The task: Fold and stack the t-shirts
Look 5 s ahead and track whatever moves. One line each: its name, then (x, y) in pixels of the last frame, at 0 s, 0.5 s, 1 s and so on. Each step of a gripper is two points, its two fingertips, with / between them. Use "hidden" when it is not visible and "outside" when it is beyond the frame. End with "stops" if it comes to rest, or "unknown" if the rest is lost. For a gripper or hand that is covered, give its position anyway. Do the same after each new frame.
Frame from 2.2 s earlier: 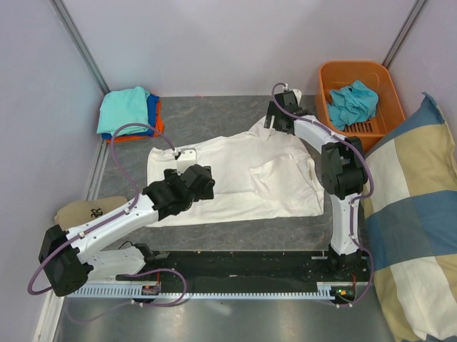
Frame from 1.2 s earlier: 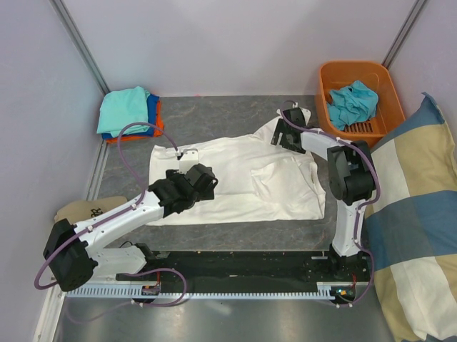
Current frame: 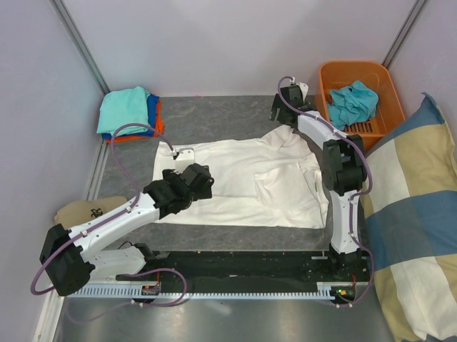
robot's left gripper: (180, 189)/(205, 187) (179, 189)/(204, 187) (179, 189)/(204, 187) (178, 190)/(203, 187) (177, 191)/(202, 188) (163, 161)/(184, 153) (156, 152)/(172, 144) (159, 151)/(171, 145) (160, 144)/(170, 139) (163, 141)/(163, 141) (160, 136)/(160, 136)
robot's right gripper: (276, 117)/(295, 122) (280, 120)/(298, 123) (289, 116)/(300, 119) (288, 118)/(298, 120) (293, 120)/(293, 120) (296, 125)/(296, 125) (295, 120)/(295, 120) (296, 121)/(296, 121) (296, 121)/(296, 121) (296, 122)/(296, 122) (310, 114)/(310, 114)

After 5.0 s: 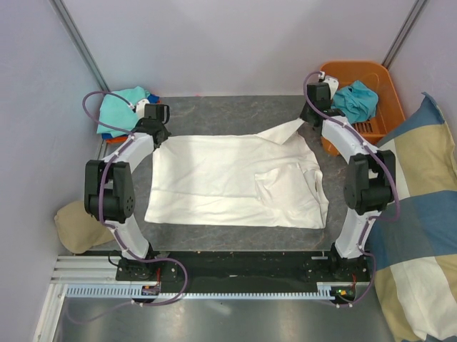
white t-shirt: (240, 179) (241, 183) (241, 189) (240, 193) stops
robot's left gripper: (160, 136)/(160, 136) (158, 147)/(158, 147) (158, 160)/(158, 160) (155, 165)/(155, 165) (157, 176)/(157, 176) (157, 177)/(157, 177) (156, 180)/(156, 180) (156, 185)/(156, 185) (140, 185)/(158, 169) (185, 175)/(204, 167) (244, 199)/(260, 204)
robot's right gripper: (309, 114)/(309, 114) (315, 128)/(315, 128) (315, 142)/(315, 142) (308, 168)/(308, 168) (306, 180)/(306, 180) (309, 188)/(309, 188) (308, 196)/(308, 196) (307, 201)/(307, 201) (307, 192)/(319, 197) (296, 186)/(309, 190) (300, 195)/(311, 198)

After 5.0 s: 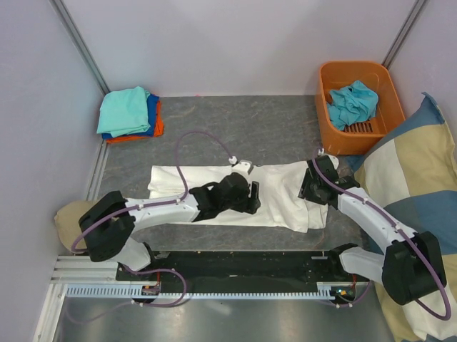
robot's left gripper: (244, 199)/(260, 204) (258, 207)/(272, 212) (263, 210)/(276, 216) (273, 209)/(285, 214) (277, 208)/(277, 208) (278, 202)/(278, 202) (255, 204)/(276, 216) (233, 187)/(256, 195) (182, 178)/(205, 175) (164, 186)/(186, 181) (165, 186)/(187, 180)
robot's right gripper: (300, 195)/(311, 198) (300, 197)/(310, 200) (297, 199)/(307, 202) (296, 199)/(306, 202) (296, 199)/(306, 202) (296, 199)/(306, 202) (295, 198)/(305, 202) (296, 190)/(307, 193) (295, 155)/(306, 159) (304, 156)/(314, 160) (304, 159)/(313, 163)

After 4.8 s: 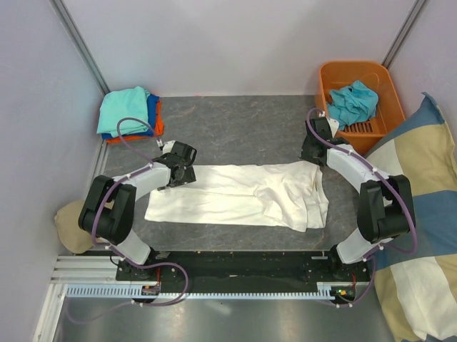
robot's left gripper: (165, 186)/(187, 180) (166, 186)/(187, 180) (166, 186)/(187, 180) (166, 186)/(187, 180) (165, 186)/(187, 180) (166, 185)/(187, 179) (167, 185)/(187, 179) (164, 184)/(186, 177) (206, 166)/(228, 165) (245, 191)/(266, 199) (260, 192)/(274, 198)
robot's right gripper: (304, 156)/(315, 160) (304, 162)/(313, 165) (305, 169)/(308, 170) (307, 168)/(307, 168) (309, 157)/(309, 157) (311, 153)/(311, 153) (312, 149)/(312, 149) (306, 129)/(316, 133) (292, 173)/(303, 176) (294, 185)/(306, 188) (294, 189)/(308, 191)

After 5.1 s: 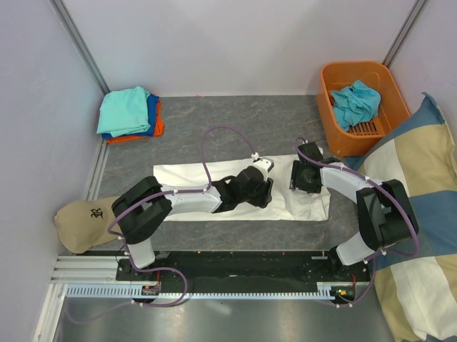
robot's left gripper: (263, 194)/(272, 199) (268, 200)/(270, 201) (267, 205)/(267, 205) (267, 200)/(267, 200) (265, 203)/(268, 204) (243, 185)/(259, 191) (235, 186)/(250, 190) (220, 167)/(235, 169) (257, 130)/(272, 142) (263, 149)/(273, 160) (266, 159)/(272, 166)
robot's right gripper: (293, 189)/(308, 191) (293, 189)/(308, 191) (293, 189)/(308, 191) (293, 189)/(308, 191) (293, 189)/(308, 191) (293, 189)/(308, 191) (292, 181)/(308, 183) (288, 180)/(305, 182) (290, 183)/(306, 186) stops

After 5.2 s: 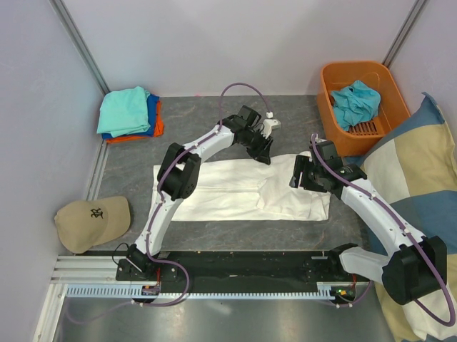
white t-shirt: (243, 189) (237, 182) (226, 170) (211, 164) (201, 160) (201, 160) (201, 160) (209, 164) (222, 171) (233, 176) (240, 180)
robot's left gripper: (268, 161)/(270, 164) (269, 163)/(269, 163) (245, 139)/(245, 139) (201, 125)/(204, 122) (181, 117)/(198, 105) (161, 135)/(180, 122) (152, 139)/(172, 127) (152, 140)/(173, 128) (158, 148)/(178, 137) (164, 162)/(184, 152) (183, 199)/(200, 194)
robot's right gripper: (290, 184)/(307, 186) (290, 184)/(307, 187) (290, 184)/(307, 187) (290, 186)/(307, 190) (263, 201)/(279, 203) (205, 215)/(221, 218) (176, 214)/(189, 218) (192, 219)/(192, 219) (242, 226)/(242, 226) (273, 228)/(274, 228) (262, 225)/(282, 228)

